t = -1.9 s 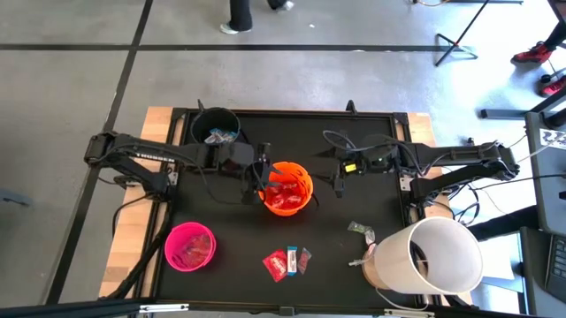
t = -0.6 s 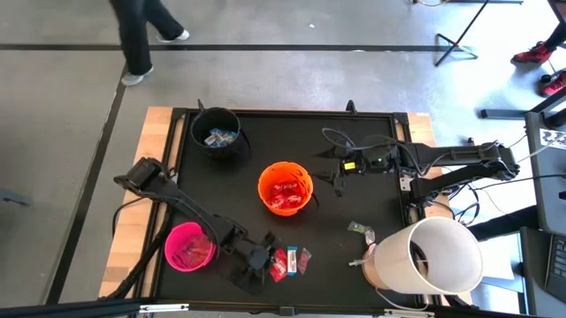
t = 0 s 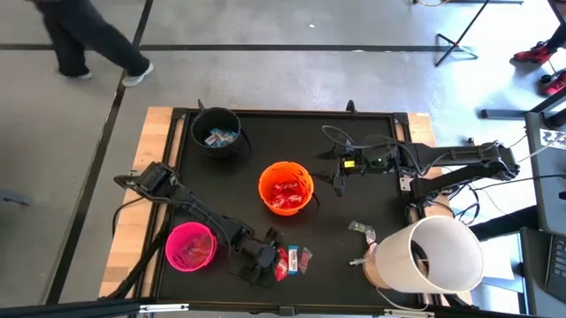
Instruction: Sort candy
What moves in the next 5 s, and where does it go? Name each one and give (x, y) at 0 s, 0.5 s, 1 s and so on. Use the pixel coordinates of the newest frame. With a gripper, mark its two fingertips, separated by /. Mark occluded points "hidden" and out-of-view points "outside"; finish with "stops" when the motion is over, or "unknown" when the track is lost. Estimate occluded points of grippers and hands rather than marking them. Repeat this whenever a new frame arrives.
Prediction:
red candy packet: (278, 264) (277, 265) (279, 242) (284, 200) (285, 189) stops
green candy in clear wrapper: (358, 228) (358, 228) (358, 228) (358, 228) (358, 228) (358, 228) (358, 228) (358, 228) (358, 228) hidden (342, 215)
left gripper: (281, 255)/(273, 272) (275, 259)/(273, 266) (272, 236)/(270, 242) (278, 193)/(276, 199) (276, 182)/(272, 193) (246, 186)/(239, 202) (226, 188)/(216, 206) (220, 188)/(209, 205) (216, 187)/(205, 204) (221, 185)/(213, 201) (232, 187)/(227, 205)
right gripper: (313, 156)/(311, 175) (313, 159)/(311, 176) (313, 159)/(311, 177) (313, 159)/(311, 177) (322, 162)/(319, 180) (340, 179)/(337, 199) (349, 197)/(348, 216) (352, 210)/(352, 226) (355, 221)/(356, 233) (355, 224)/(356, 229) (348, 214)/(347, 218)

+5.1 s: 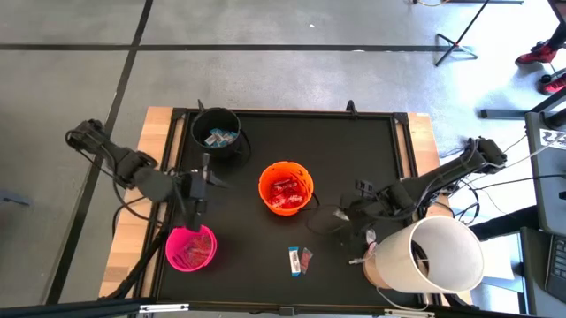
green candy in clear wrapper: (342, 215) (314, 205) (291, 199) (277, 197) (275, 196) (257, 181) (230, 192) (203, 209) hidden hidden hidden
left gripper: (234, 187)/(230, 207) (257, 191)/(255, 210) (274, 190)/(272, 213) (283, 186)/(282, 207) (280, 193)/(279, 200) (256, 180)/(255, 184) (229, 189)/(227, 193) (203, 206)/(199, 209) (198, 217)/(194, 220) (194, 228)/(190, 231) (190, 237)/(186, 239)
right gripper: (346, 211)/(345, 216) (317, 202)/(316, 206) (294, 195)/(293, 199) (280, 194)/(279, 197) (282, 191)/(281, 199) (290, 177)/(288, 201) (294, 174)/(292, 201) stops

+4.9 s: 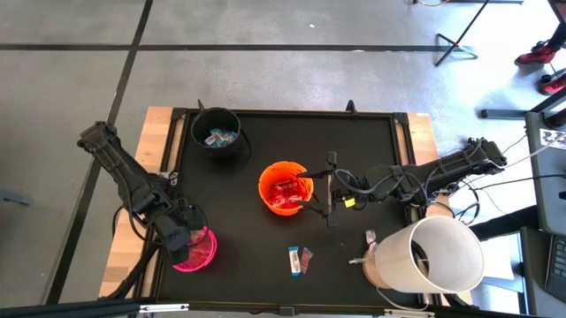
left gripper: (190, 237)/(186, 239) (191, 236)/(183, 240) (197, 235)/(183, 243) (209, 231)/(199, 239) (225, 226)/(223, 230) (223, 213)/(221, 216) (230, 202)/(230, 205) stops
right gripper: (296, 175)/(295, 202) (296, 175)/(295, 202) (296, 175)/(295, 202) (296, 175)/(295, 202) (296, 175)/(295, 202) (296, 175)/(295, 202) (296, 175)/(295, 202) (295, 180)/(296, 206) (291, 197)/(301, 223) (291, 223)/(299, 246) (291, 249)/(298, 269)

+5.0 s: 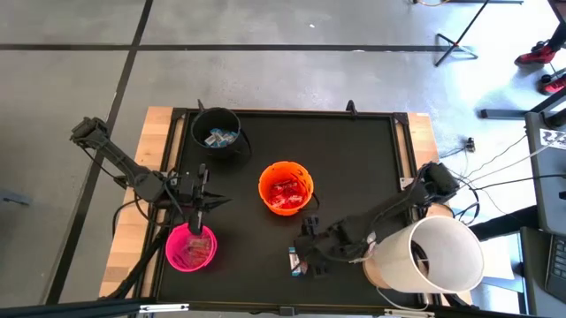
blue and white candy bar: (294, 261) (291, 263) (289, 264) (288, 263) (285, 261) (282, 259) (278, 253) (263, 238) (258, 212) (253, 190) (251, 191)
left gripper: (232, 199)/(231, 201) (232, 199)/(231, 201) (232, 199)/(231, 201) (232, 199)/(232, 201) (234, 200)/(234, 203) (235, 201)/(235, 204) (235, 201)/(235, 204) (236, 201)/(236, 204) (241, 193)/(241, 201) (245, 185)/(246, 196) (249, 184)/(249, 191)
right gripper: (291, 249)/(298, 269) (290, 254)/(296, 267) (289, 256)/(294, 265) (288, 258)/(291, 264) (286, 257)/(289, 262) (283, 256)/(286, 260) (279, 251)/(281, 255) (267, 235)/(269, 239) (264, 209)/(264, 214) (262, 189)/(260, 194) (262, 187)/(256, 196)

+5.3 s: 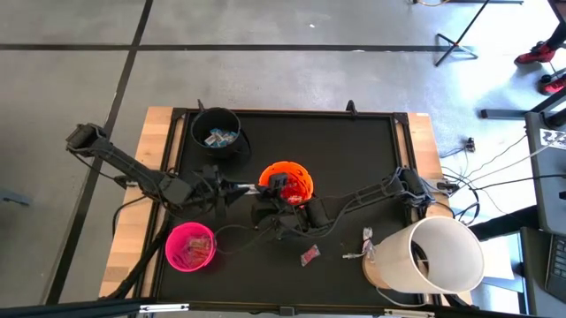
blue and white candy bar: (249, 189) (224, 156) (199, 124) (193, 111) (204, 125) (213, 134) (215, 138) stops
red candy in clear wrapper: (310, 255) hidden hidden hidden hidden hidden hidden hidden (306, 257) (303, 257) (289, 243)
left gripper: (249, 186)/(249, 190) (223, 157)/(225, 159) (197, 127)/(200, 129) (190, 115)/(193, 117) (201, 126)/(204, 129) (209, 130)/(213, 139) (215, 138)/(220, 153) (228, 161)/(229, 178) (241, 186)/(239, 203) (244, 195)/(240, 211) (246, 202)/(242, 219)
right gripper: (263, 184)/(252, 198) (271, 187)/(260, 202) (279, 190)/(268, 205) (281, 191)/(270, 206) (280, 192)/(269, 207) (283, 192)/(273, 205) (297, 219)/(292, 236) (306, 242)/(305, 259) (305, 250)/(307, 262) (302, 253)/(303, 260) (291, 241)/(291, 246)

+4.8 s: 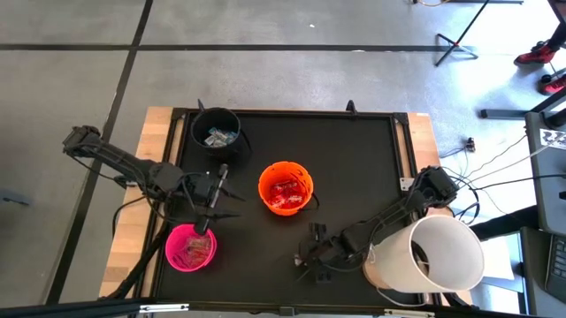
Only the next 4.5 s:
red candy in clear wrapper: (301, 257) (271, 223) (266, 189) (264, 187) (260, 187) (217, 223) (206, 230) (195, 237) (190, 242) (194, 243)
left gripper: (246, 201)/(241, 216) (247, 205)/(242, 224) (257, 185)/(258, 200) (264, 181)/(265, 193) (264, 187)/(264, 191) (215, 218)/(212, 222) (205, 226)/(202, 229) (195, 233)/(192, 236) (191, 237)/(185, 241) (195, 235)/(183, 243)
right gripper: (301, 254)/(302, 259) (277, 222)/(275, 226) (272, 189)/(269, 193) (271, 188)/(268, 192) (274, 185)/(264, 198) (303, 185)/(288, 208) (323, 184)/(312, 206) (342, 183)/(336, 203) (357, 176)/(355, 193) (366, 161)/(367, 173)

